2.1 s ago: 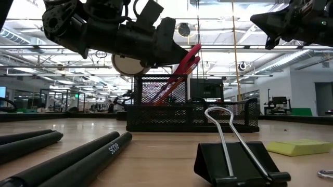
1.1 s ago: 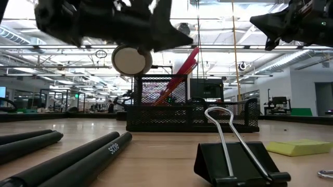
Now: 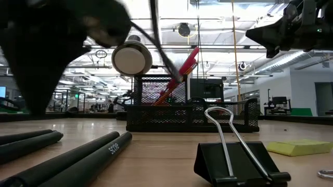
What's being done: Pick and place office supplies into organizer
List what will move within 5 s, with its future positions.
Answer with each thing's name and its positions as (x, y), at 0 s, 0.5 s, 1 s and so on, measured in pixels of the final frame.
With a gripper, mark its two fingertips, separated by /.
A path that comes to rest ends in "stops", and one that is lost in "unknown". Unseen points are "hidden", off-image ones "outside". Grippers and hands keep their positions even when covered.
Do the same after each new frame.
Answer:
black pen: (21, 138) (21, 138) (23, 137) (29, 136) (60, 132) hidden hidden hidden hidden hidden hidden
black pen: (26, 146) (26, 146) (29, 141) (41, 144) (45, 145) stops
robot's left gripper: (36, 114)/(36, 114) (43, 105)/(74, 105) outside/(29, 141) outside (100, 137)/(104, 136) (148, 51)/(149, 51) (159, 13)/(160, 13) outside outside outside (193, 17)/(193, 16)
robot's right gripper: (249, 50)/(249, 51) (250, 47)/(249, 48) (251, 43)/(249, 46) (252, 44)/(250, 46) (253, 46)/(251, 48) (253, 46)/(251, 48) (254, 38)/(252, 41) (258, 30)/(255, 33) (260, 28)/(257, 31) (260, 33)/(256, 36) (255, 51)/(253, 53)

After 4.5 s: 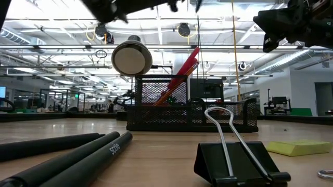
black pen: hidden hidden hidden (165, 76) (160, 92) stops
black pen: (46, 145) (46, 145) (46, 145) (46, 145) (46, 145) (46, 145) (49, 144) (52, 142) (107, 64) (164, 25) (179, 30)
black pen: (61, 163) (61, 163) (61, 163) (61, 163) (61, 163) (61, 163) (64, 163) (67, 163) stops
black pen with white logo: (91, 164) (91, 164) (91, 164) (91, 164) (91, 164) (91, 164) (108, 164) (129, 165) (180, 164) (186, 164) (186, 164)
robot's left gripper: outside (193, 17)/(193, 16) (176, 49)/(176, 48) (176, 60)/(177, 58) (164, 54)/(167, 49) (89, 109)/(95, 104) (37, 177)/outside (53, 174)/(53, 175) (143, 55)/(144, 55) outside (182, 17)/(183, 16)
robot's right gripper: (260, 33)/(256, 36) (255, 51)/(253, 53) (255, 28)/(253, 30) (252, 40)/(250, 43) (252, 43)/(250, 45) (252, 41)/(250, 43) (255, 26)/(253, 29) (253, 31)/(251, 34) (252, 36)/(250, 39) (251, 35)/(249, 38) (254, 31)/(252, 34)

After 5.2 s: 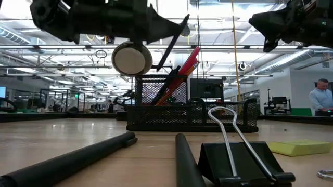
black pen: (173, 43) (174, 67) (170, 81) (164, 92) stops
black pen: (68, 163) (68, 163) (68, 163) (68, 163) (68, 163) (68, 163) (68, 163) (68, 163) (68, 163) (71, 163) (87, 166)
robot's left gripper: (182, 31)/(182, 30) (186, 59)/(187, 58) (184, 58)/(188, 54) (170, 33)/(175, 28) (170, 42)/(171, 41) (168, 61)/(168, 60) (132, 34)/(132, 34) (78, 26)/(78, 26) (141, 40)/(143, 37) (106, 114)/(130, 101) (110, 159)/(136, 156)
robot's right gripper: (254, 30)/(252, 33) (254, 30)/(252, 33) (254, 31)/(251, 34) (253, 34)/(251, 37) (253, 34)/(251, 37) (254, 28)/(252, 31) (254, 29)/(252, 32) (253, 35)/(250, 39) (251, 37)/(249, 40) (251, 34)/(250, 37) (251, 37)/(249, 40)

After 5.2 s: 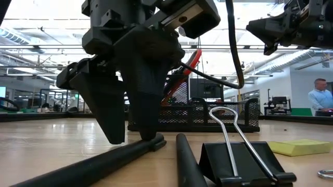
black pen: (94, 167) (88, 165) (83, 163) (83, 163) (89, 164) (109, 109) (129, 55) (148, 0) (169, 20) (174, 51) (173, 59)
robot's left gripper: (113, 161)/(139, 159) (45, 161)/(59, 171) (135, 94)/(155, 83) (148, 122)/(169, 114) outside outside (171, 52)/(172, 52) outside (174, 17)/(174, 16) (180, 48)/(180, 47) (178, 54)/(179, 53)

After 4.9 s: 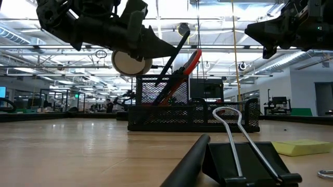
black pen: (173, 59) (172, 62) (170, 66) (168, 70) (167, 71) (163, 82) (159, 92) (158, 95) (158, 95) hidden hidden
black pen with white logo: (189, 165) (189, 165) (189, 165) (189, 165) (189, 165) (189, 165) (189, 165) (184, 165) (176, 164) (165, 164) (136, 165)
robot's left gripper: (178, 52)/(179, 52) (178, 57)/(178, 56) (177, 59)/(178, 58) (176, 64)/(176, 63) (174, 65)/(174, 65) (173, 72)/(174, 72) (175, 67)/(177, 64) (190, 50)/(191, 46) (239, 73)/(240, 73) (211, 157)/(212, 157) outside

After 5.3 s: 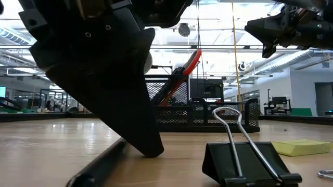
black pen with white logo: (100, 166) (70, 169) (57, 156) (46, 146) (43, 145) (40, 144) (40, 143) (41, 142) (64, 119) (146, 20) (170, 24)
robot's left gripper: outside outside outside outside (113, 62)/(114, 62) (54, 90)/(60, 87) (50, 153)/(74, 156) (40, 178)/(43, 181) (108, 117)/(109, 117) outside (178, 23)/(178, 23)
robot's right gripper: (249, 37)/(248, 40) (249, 38)/(247, 41) (249, 38)/(247, 41) (249, 38)/(247, 41) (249, 38)/(247, 41) (248, 41)/(246, 44) (247, 45)/(246, 48) (247, 53)/(246, 56) (247, 53)/(246, 56) (247, 47)/(246, 50) (247, 47)/(246, 50)

